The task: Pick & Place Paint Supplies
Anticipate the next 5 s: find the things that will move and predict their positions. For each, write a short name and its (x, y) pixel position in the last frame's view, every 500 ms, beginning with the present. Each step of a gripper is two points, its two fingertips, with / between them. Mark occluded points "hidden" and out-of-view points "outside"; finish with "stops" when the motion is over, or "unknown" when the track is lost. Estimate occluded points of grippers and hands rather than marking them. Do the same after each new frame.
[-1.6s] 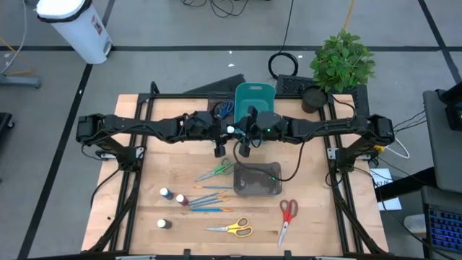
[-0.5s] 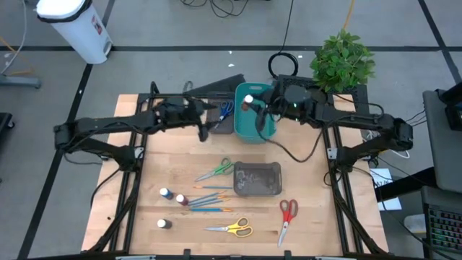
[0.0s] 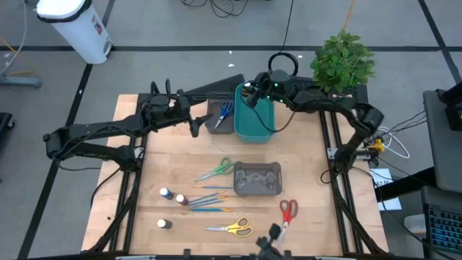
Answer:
magenta paint bottle with white cap: (182, 200) (182, 200) (182, 200) (182, 200) (182, 200) (182, 200) (182, 200) (182, 199) (185, 195) (194, 181) (222, 157)
robot's left gripper: (207, 100)/(213, 114) (207, 100)/(213, 113) (207, 100)/(213, 114) (207, 102)/(212, 116) (195, 146)/(192, 160) (187, 175)/(184, 188) (181, 189)/(178, 203) (183, 190)/(180, 203) (186, 189)/(184, 195) (193, 176)/(192, 181) (218, 143)/(217, 148)
robot's right gripper: (243, 85)/(246, 82) (242, 94)/(244, 91) (241, 97)/(245, 93) (241, 94)/(247, 85) (249, 117)/(251, 106) (251, 131)/(252, 118) (251, 138)/(251, 125) (251, 138)/(251, 125) (251, 138)/(251, 125) (250, 141)/(250, 128) (247, 145)/(248, 133)

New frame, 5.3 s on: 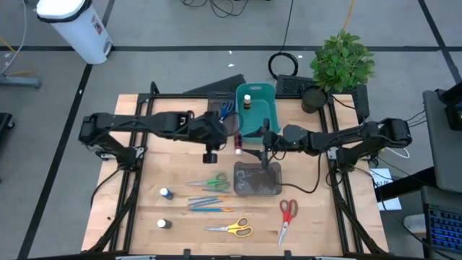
magenta paint bottle with white cap: (238, 143) (235, 144) (232, 144) (230, 145) (231, 144) (235, 142) (236, 140) (236, 141) (234, 144) (225, 146) (217, 149)
robot's left gripper: (226, 136)/(226, 141) (227, 150)/(225, 155) (230, 144)/(228, 153) (235, 149)/(228, 158) (236, 149)/(231, 155) (238, 143)/(234, 148) (238, 138)/(235, 144) (237, 138)/(233, 144) (229, 147)/(226, 153) (230, 144)/(225, 151) (216, 138)/(210, 143)

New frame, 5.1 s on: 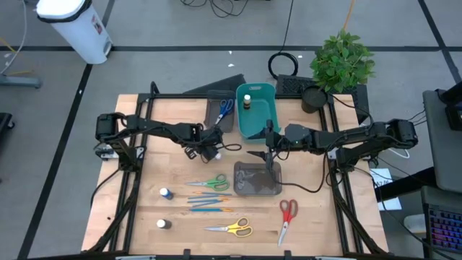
magenta paint bottle with white cap: (215, 149) (215, 148) (214, 146) (214, 146) (214, 147) (223, 139) (241, 130) (244, 125) stops
robot's left gripper: (213, 140)/(208, 145) (211, 133)/(207, 139) (208, 147)/(210, 154) (200, 147)/(205, 156) (200, 152)/(203, 158) (223, 138)/(224, 143) (243, 134)/(243, 139) (244, 127)/(244, 132) (243, 127)/(244, 132) (243, 127)/(244, 132) (241, 120)/(244, 131)
robot's right gripper: (247, 151)/(247, 139) (247, 153)/(247, 141) (247, 153)/(247, 141) (248, 156)/(247, 144) (248, 156)/(247, 144) (255, 147)/(256, 135) (255, 130)/(258, 119) (248, 126)/(251, 115) (244, 124)/(247, 115) (244, 122)/(246, 117) (244, 119)/(245, 115)

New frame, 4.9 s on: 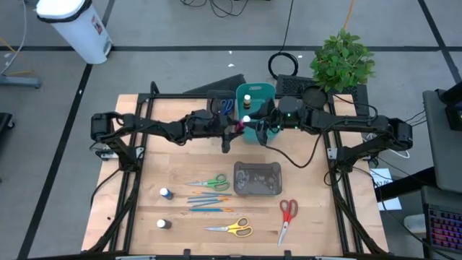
magenta paint bottle with white cap: (243, 123) (247, 113) (252, 107) (258, 104) (263, 100) stops
robot's left gripper: (242, 123)/(244, 132) (227, 113)/(231, 127) (220, 105)/(225, 118) (221, 108)/(226, 120) (221, 108)/(226, 120) (220, 108)/(226, 120) (220, 108)/(226, 120) (220, 108)/(226, 120) (220, 108)/(226, 120) (220, 108)/(226, 120) (201, 115)/(207, 127)
robot's right gripper: (244, 121)/(245, 116) (247, 111)/(249, 107) (262, 88)/(264, 85) (261, 93)/(264, 90) (261, 95)/(265, 91) (261, 93)/(266, 87) (275, 113)/(280, 107) (281, 123)/(285, 120) (277, 123)/(279, 121) (277, 122)/(279, 120) (279, 116)/(281, 114)

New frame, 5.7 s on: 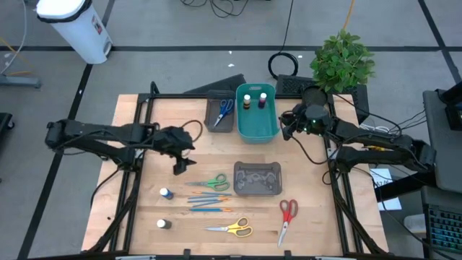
green-handled scissors: (212, 183) (212, 183) (212, 183) (212, 183) (212, 183) (212, 178) (212, 174) (214, 169) (216, 164) (218, 160) (214, 161)
robot's left gripper: (196, 149)/(197, 162) (216, 162)/(214, 177) (221, 168)/(219, 182) (225, 164)/(225, 179) (223, 165)/(223, 179) (221, 167)/(222, 176) (220, 161)/(220, 162) (221, 137)/(221, 137) (222, 127)/(222, 129) (221, 145)/(224, 149) (217, 159)/(219, 163)
robot's right gripper: (279, 116)/(281, 114) (271, 120)/(273, 117) (268, 135)/(269, 132) stops

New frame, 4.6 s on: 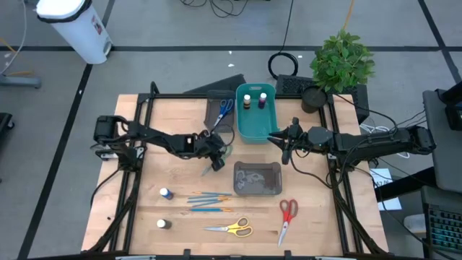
green-handled scissors: (218, 159) (212, 163) (194, 172) (186, 175) (186, 175) (186, 175) (183, 170) (199, 160) (207, 142) (215, 124) (223, 105)
blue paint bottle with white cap: (167, 194) (167, 194) (167, 194) (167, 194) (167, 194) (167, 194) (157, 191) stops
robot's left gripper: (222, 148)/(224, 153) (214, 161)/(216, 165) (211, 159)/(213, 164) (193, 164)/(199, 167) (190, 160)/(198, 164) (192, 162)/(198, 165) (198, 161)/(198, 162) (210, 152)/(211, 153) (221, 118)/(221, 119) (229, 91)/(230, 92) (232, 97)/(233, 97)

